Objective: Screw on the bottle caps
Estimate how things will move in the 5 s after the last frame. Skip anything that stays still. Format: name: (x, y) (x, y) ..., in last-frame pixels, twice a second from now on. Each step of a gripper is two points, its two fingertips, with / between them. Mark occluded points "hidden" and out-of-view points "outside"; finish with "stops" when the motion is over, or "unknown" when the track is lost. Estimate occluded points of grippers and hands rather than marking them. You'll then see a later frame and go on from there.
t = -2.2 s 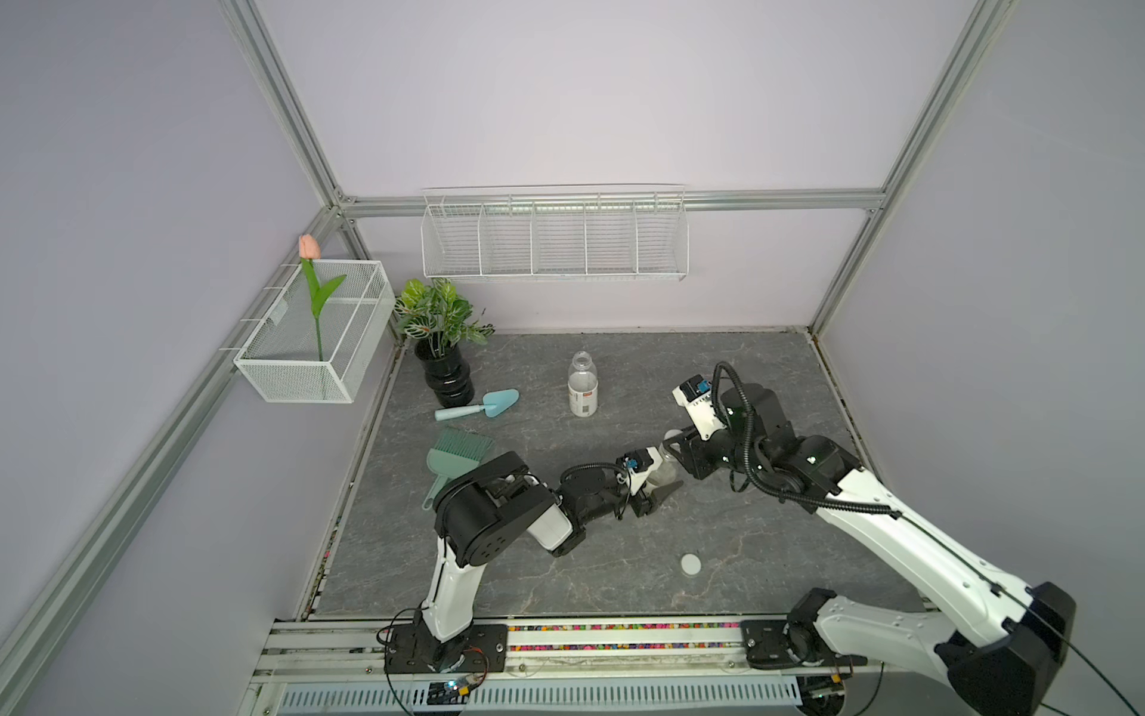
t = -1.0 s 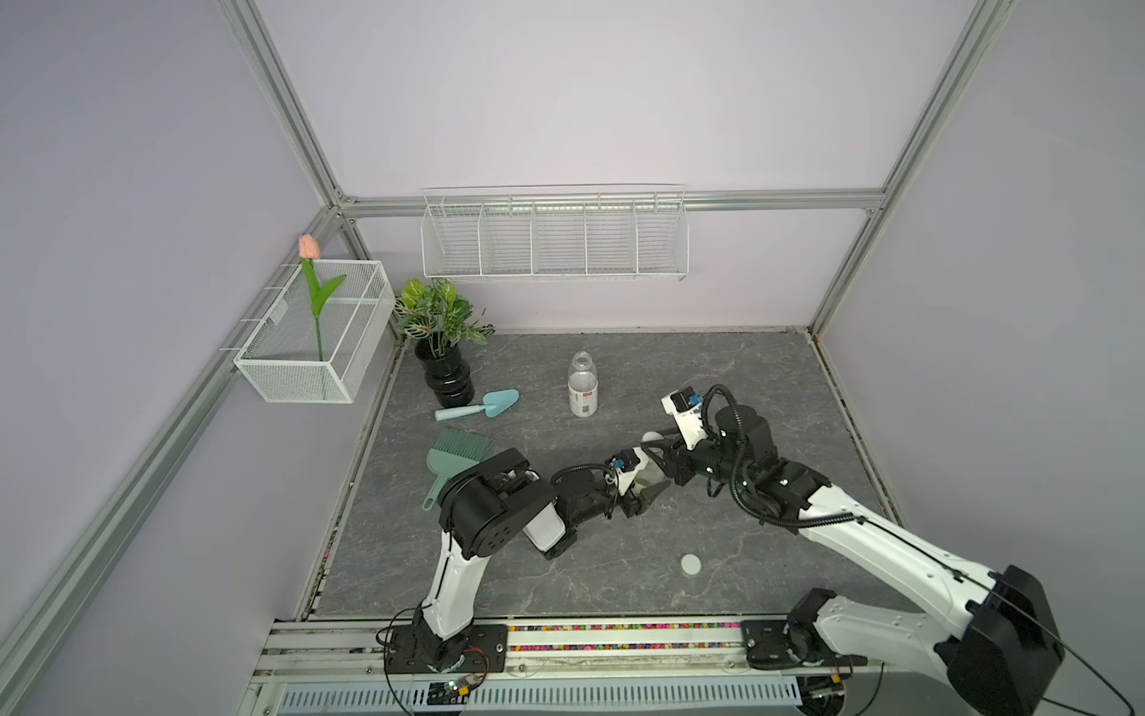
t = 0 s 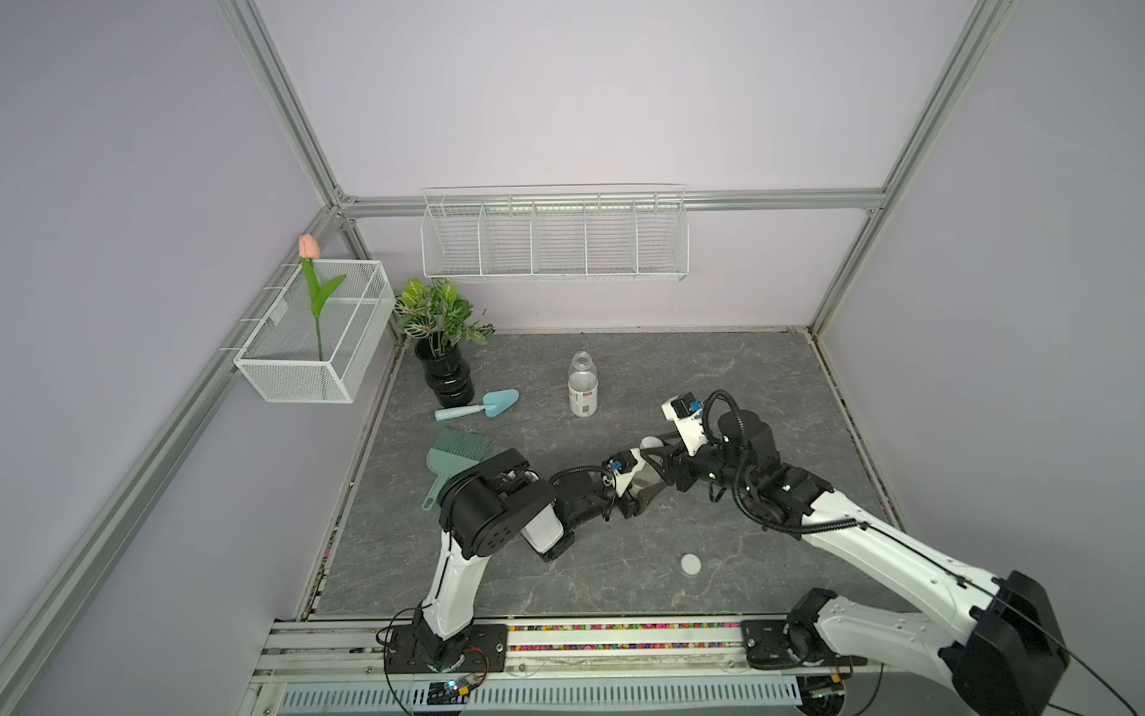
robot's right gripper: (640, 454)/(655, 441) (641, 458)/(657, 444) (641, 463)/(658, 448) (642, 468)/(662, 451) (654, 447)/(679, 433) (644, 438)/(673, 434) (638, 443)/(664, 440) (634, 443)/(653, 440) stops

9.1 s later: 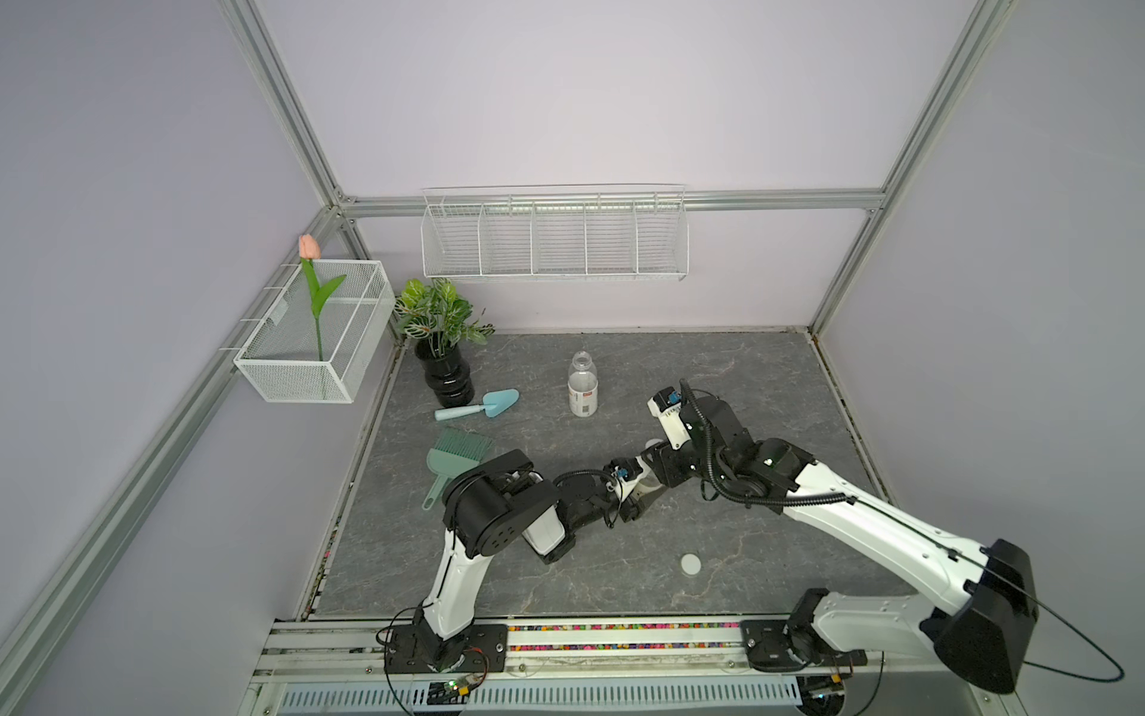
white bottle cap: (653, 446) (654, 445) (654, 445) (655, 444) (647, 448) (656, 435) (668, 412) (672, 412) hidden hidden hidden
robot's right gripper: (641, 456)/(660, 447) (644, 458)/(662, 448) (644, 455)/(662, 445) (641, 455)/(660, 442) (639, 451)/(660, 437) (668, 411)/(698, 404) (667, 408)/(699, 405) (657, 408)/(686, 402) (660, 415)/(682, 411) stops

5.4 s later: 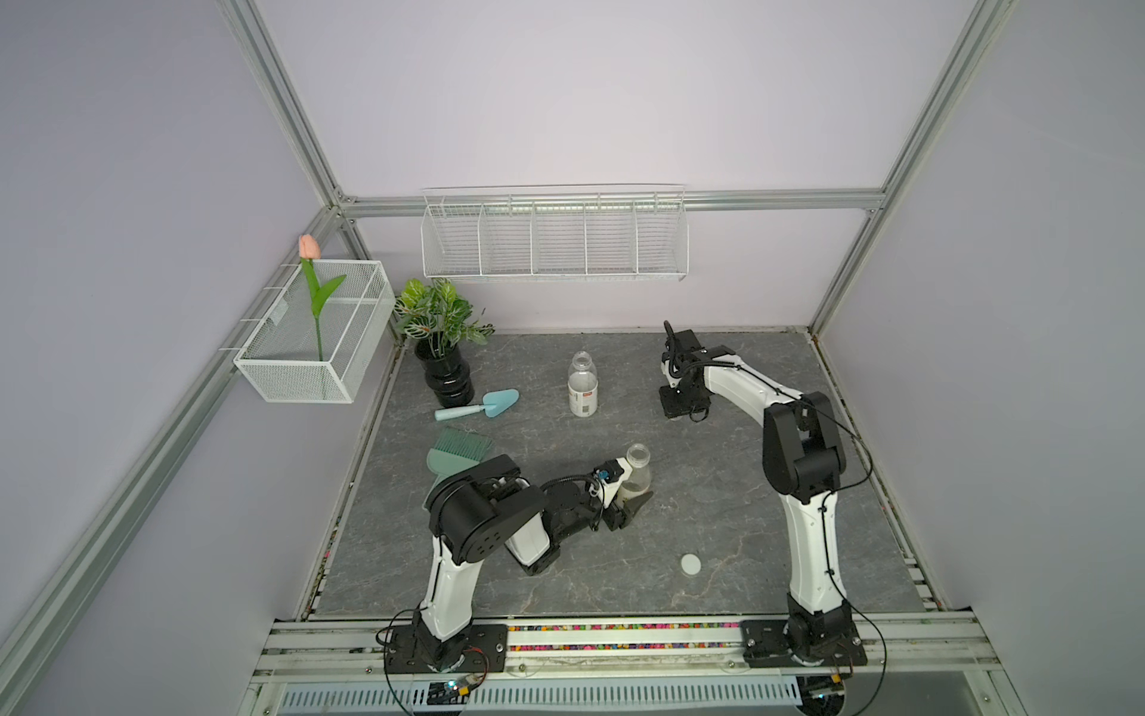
robot's right gripper: (666, 413)/(682, 409) (659, 418)/(677, 413) (655, 450)/(674, 441) (649, 454)/(668, 446) (642, 454)/(661, 446) stops

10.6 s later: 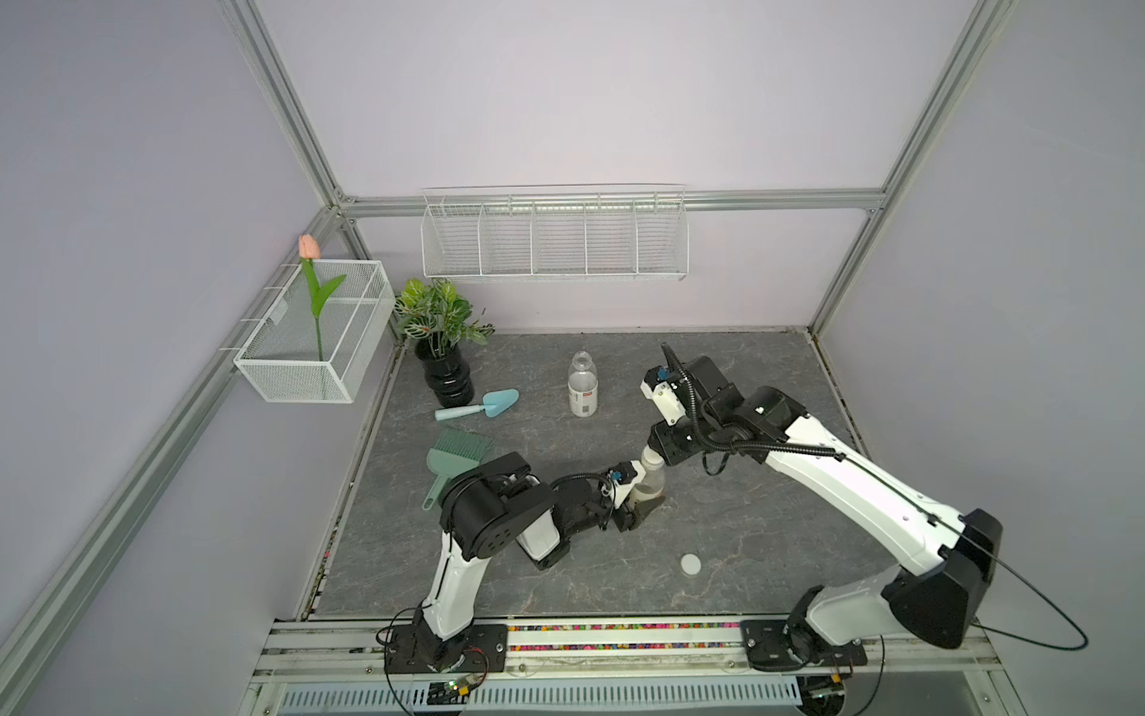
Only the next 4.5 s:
robot's right gripper: (650, 444)/(662, 438) (643, 441)/(668, 429) (633, 424)/(665, 413) (632, 426)/(663, 418) (636, 427)/(667, 418) (638, 428)/(668, 419) (641, 430)/(670, 422) (644, 440)/(674, 427) (652, 468)/(682, 447) (645, 464)/(677, 445)

